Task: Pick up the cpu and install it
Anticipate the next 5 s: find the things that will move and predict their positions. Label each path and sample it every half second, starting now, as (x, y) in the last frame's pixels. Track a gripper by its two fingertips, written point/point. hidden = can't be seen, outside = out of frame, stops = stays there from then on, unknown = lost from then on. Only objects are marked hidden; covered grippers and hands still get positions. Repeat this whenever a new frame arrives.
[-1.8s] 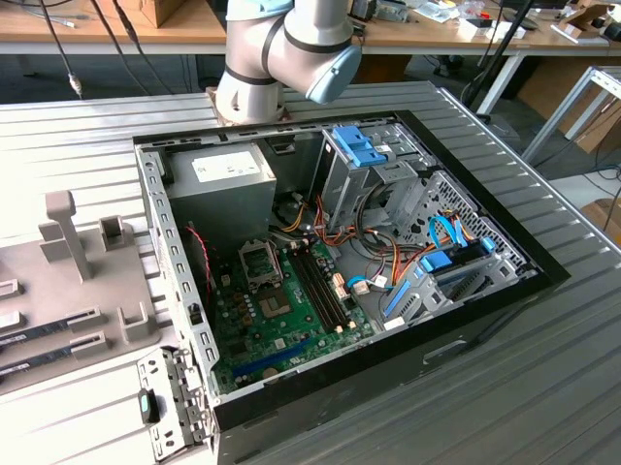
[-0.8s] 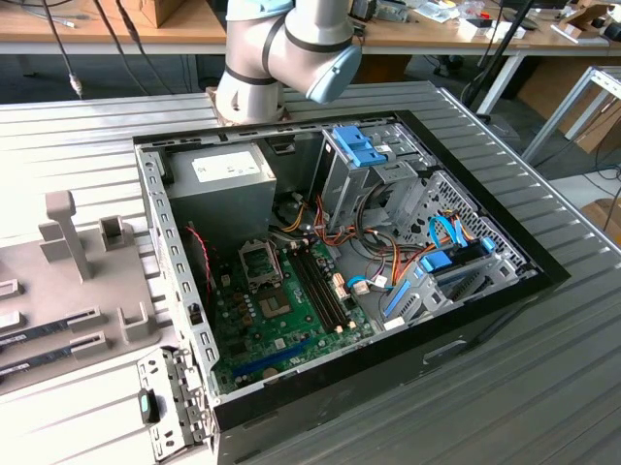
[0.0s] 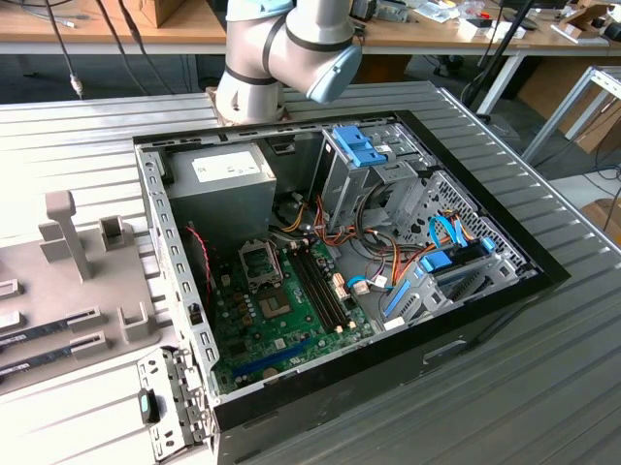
gripper: outside outside outside outside outside outside outside (4, 118)/outside (8, 118)/outside (14, 118)/outside (19, 119)/outside

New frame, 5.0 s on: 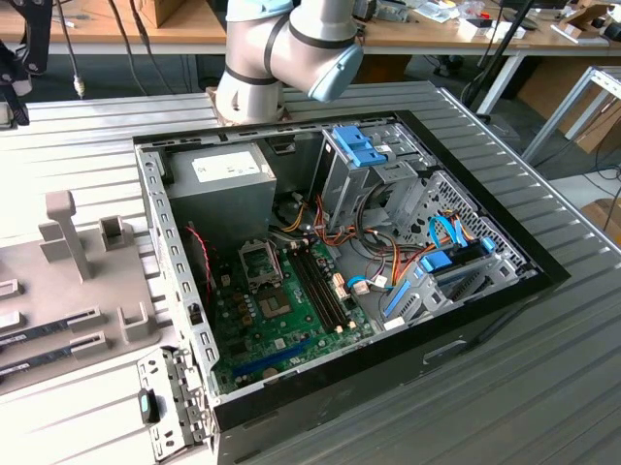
silver CPU chip: (0, 115) (9, 117) (18, 119) (28, 119) (32, 120) (37, 120) (42, 120) (47, 121) (52, 121) (57, 121) (62, 122)
gripper: (19, 119)/outside (25, 119)/outside (53, 121)/outside (58, 121)/(4, 128) (62, 121)/(8, 128) (66, 122)/(14, 128) (72, 122)/(20, 129) (76, 122)/(25, 129) (80, 123)/(29, 129) (84, 123)/(33, 130) (88, 123)/(38, 130)

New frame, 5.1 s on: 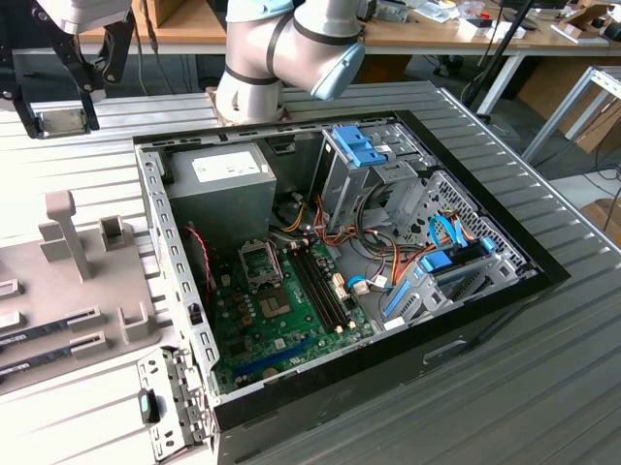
silver CPU chip: (63, 122) (67, 123) (70, 123) (74, 123) (78, 124) (82, 124) (87, 124) (92, 124) (96, 124) (101, 124) (105, 125)
gripper: (89, 123)/(39, 130) (93, 123)/(43, 130) (97, 124)/(48, 130) (101, 124)/(52, 130) (105, 124)/(57, 131) (109, 124)/(60, 131) (112, 125)/(64, 131) (116, 125)/(69, 131) (121, 125)/(74, 131) (126, 125)/(79, 132) (130, 126)/(84, 132)

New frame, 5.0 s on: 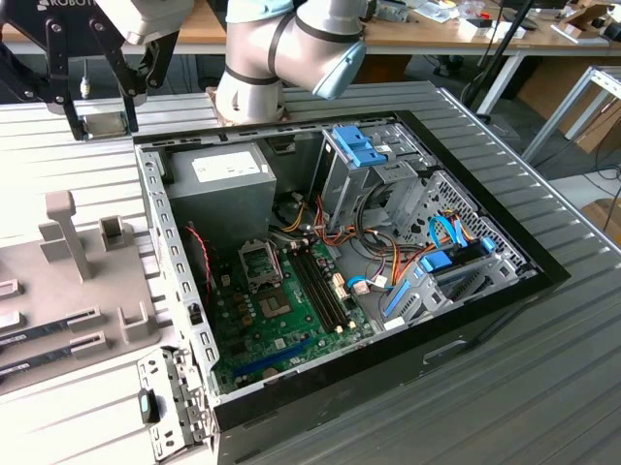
silver CPU chip: (105, 125) (111, 125) (115, 125) (120, 125) (125, 125) (129, 125) (133, 125) (136, 125) (140, 126) (144, 126) (148, 126)
gripper: (130, 126)/(84, 132) (135, 126)/(89, 132) (139, 126)/(94, 132) (143, 126)/(99, 132) (148, 126)/(104, 132) (152, 126)/(108, 132) (155, 126)/(112, 132) (159, 126)/(116, 132) (162, 127)/(119, 133) (166, 127)/(123, 133) (169, 127)/(127, 133)

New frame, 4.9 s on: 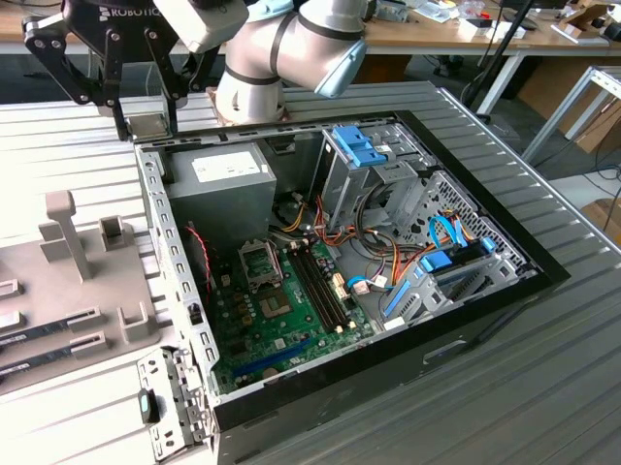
silver CPU chip: (147, 126) (151, 126) (155, 126) (158, 126) (161, 126) (163, 126) (166, 127) (169, 127) (172, 127) (175, 127) (179, 127)
gripper: (169, 127)/(126, 133) (173, 127)/(131, 133) (177, 127)/(135, 133) (180, 127)/(139, 133) (182, 127)/(141, 133) (184, 127)/(144, 133) (187, 127)/(146, 133) (190, 128)/(149, 133) (193, 128)/(153, 134) (196, 128)/(156, 134) (199, 128)/(160, 134)

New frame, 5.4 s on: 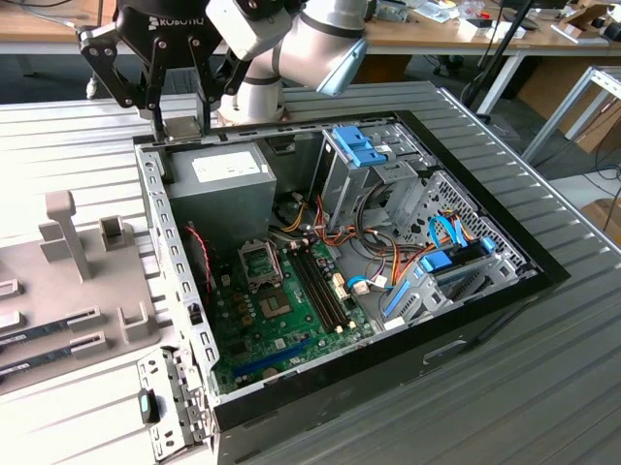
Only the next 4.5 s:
silver CPU chip: (181, 128) (184, 128) (186, 128) (188, 128) (190, 128) (193, 129) (196, 129) (198, 129) stops
gripper: (201, 128)/(162, 134) (204, 129)/(165, 135) (206, 129)/(167, 135) (208, 129)/(169, 135) (210, 130)/(172, 135) (213, 130)/(175, 136) (215, 130)/(178, 136) (217, 130)/(180, 136) stops

